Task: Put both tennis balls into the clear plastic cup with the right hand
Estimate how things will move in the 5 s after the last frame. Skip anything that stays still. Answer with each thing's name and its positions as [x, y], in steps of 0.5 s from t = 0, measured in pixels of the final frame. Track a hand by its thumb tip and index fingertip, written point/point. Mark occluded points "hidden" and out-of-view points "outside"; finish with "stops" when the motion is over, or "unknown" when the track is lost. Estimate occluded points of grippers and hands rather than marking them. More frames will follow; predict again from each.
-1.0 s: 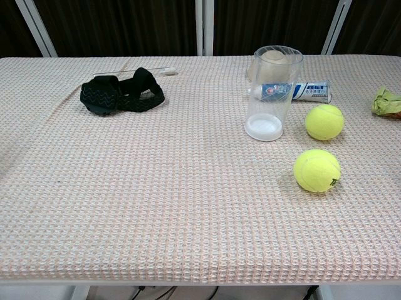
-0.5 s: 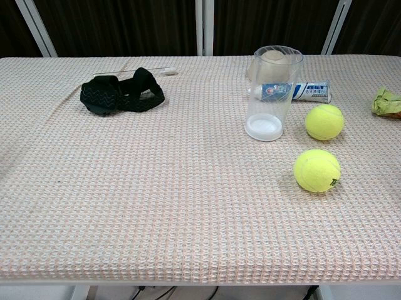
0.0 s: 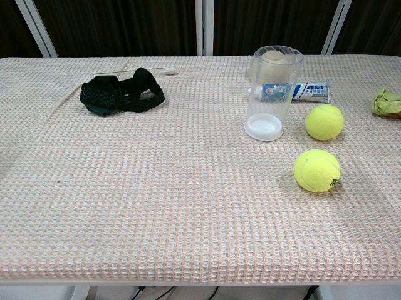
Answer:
yellow tennis ball: [317, 171] [317, 171] [317, 171] [317, 169] [318, 38] [291, 15] [277, 66] [268, 116] stops
yellow tennis ball: [325, 122] [325, 122] [325, 122] [325, 122] [325, 122] [325, 122] [325, 122] [325, 122] [325, 122] [326, 119] [331, 107]
right robot hand: outside [347, 186]/[297, 119] [332, 200]/[286, 143] [319, 195]/[291, 161] [310, 72]/[294, 19] [284, 44]/[273, 4] [286, 55]/[281, 11] [314, 74]/[315, 21] [352, 135]/[335, 74] [332, 141]/[313, 94] [332, 124]/[318, 91]

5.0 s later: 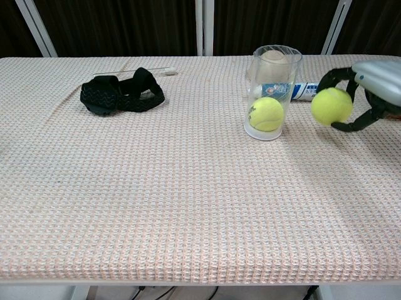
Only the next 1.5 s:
yellow tennis ball: [331, 107] [343, 1] [289, 21] [283, 85]
clear plastic cup: [271, 92] [271, 92] [271, 92] [280, 92]
right robot hand: [332, 124]/[318, 91] [338, 20]/[329, 0] [286, 41]/[277, 4] [300, 46]/[307, 0]

